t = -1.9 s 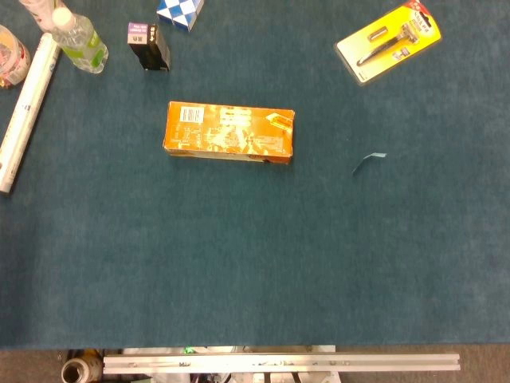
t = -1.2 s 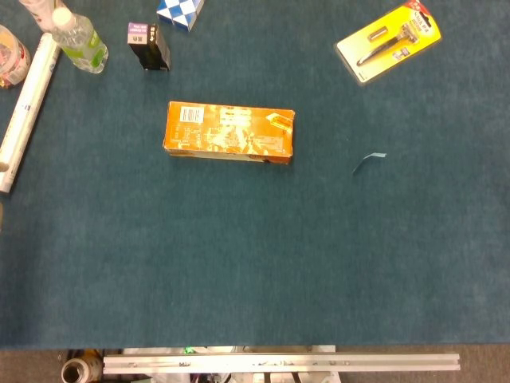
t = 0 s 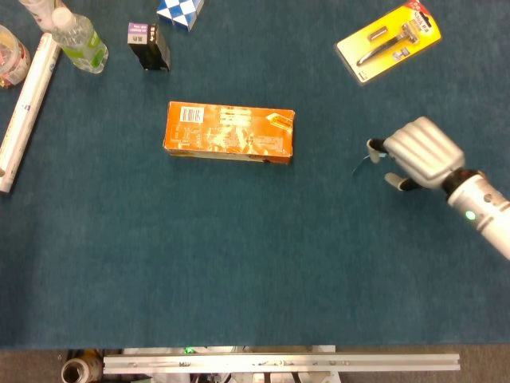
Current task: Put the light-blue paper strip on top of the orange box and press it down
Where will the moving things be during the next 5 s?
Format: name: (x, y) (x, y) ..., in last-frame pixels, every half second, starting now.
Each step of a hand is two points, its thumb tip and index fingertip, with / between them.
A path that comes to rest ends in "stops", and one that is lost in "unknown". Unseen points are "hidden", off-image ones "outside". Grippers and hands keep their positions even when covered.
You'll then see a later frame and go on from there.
light-blue paper strip: (369, 159) (369, 159) (369, 159) (362, 158) (349, 154) (310, 141) (276, 133) (268, 127) stops
right robot hand: (386, 176)/(376, 161) (371, 172)/(362, 159) (361, 167)/(355, 158) (357, 162)/(354, 159) (343, 157)/(342, 154) (303, 141)/(301, 137) (271, 131)/(270, 127) (261, 125)/(260, 121) (252, 122)/(251, 115) (250, 122)/(247, 99) (292, 107)/(283, 71)

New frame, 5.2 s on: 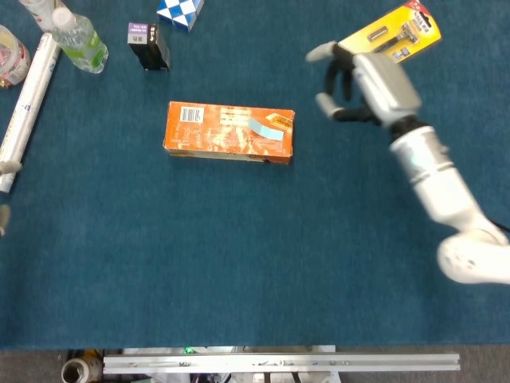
left robot hand: (6, 207)/(21, 166) (91, 203)/(120, 154) (179, 206)/(223, 169) (224, 193)/(269, 161) (238, 178)/(280, 145) (235, 167)/(276, 134) (234, 165)/(273, 131) (233, 166)/(272, 131) (237, 172)/(277, 137) (242, 168)/(280, 134) (243, 166)/(280, 131)
right robot hand: (320, 97)/(308, 58) (431, 105)/(418, 71) (457, 97)/(444, 65) (459, 94)/(446, 65) (458, 96)/(444, 67) (460, 96)/(446, 66) (463, 96)/(450, 67) (467, 97)/(454, 68) (471, 97)/(458, 68) (474, 97)/(461, 68) (478, 97)/(465, 67)

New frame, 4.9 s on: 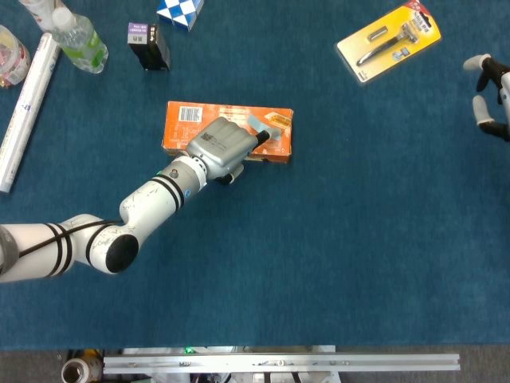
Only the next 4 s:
left robot hand: (242, 166)/(280, 132) (244, 165)/(280, 130) (237, 162)/(274, 125) (235, 166)/(273, 130) (233, 169)/(271, 134) (239, 171)/(278, 137) (242, 173)/(280, 139) (228, 164)/(264, 124) (163, 152)/(190, 98)
right robot hand: (477, 97)/(465, 67) (483, 97)/(469, 66) (483, 98)/(470, 66) (484, 98)/(471, 67) (487, 99)/(473, 68) (491, 100)/(478, 69) (494, 99)/(482, 68) outside outside

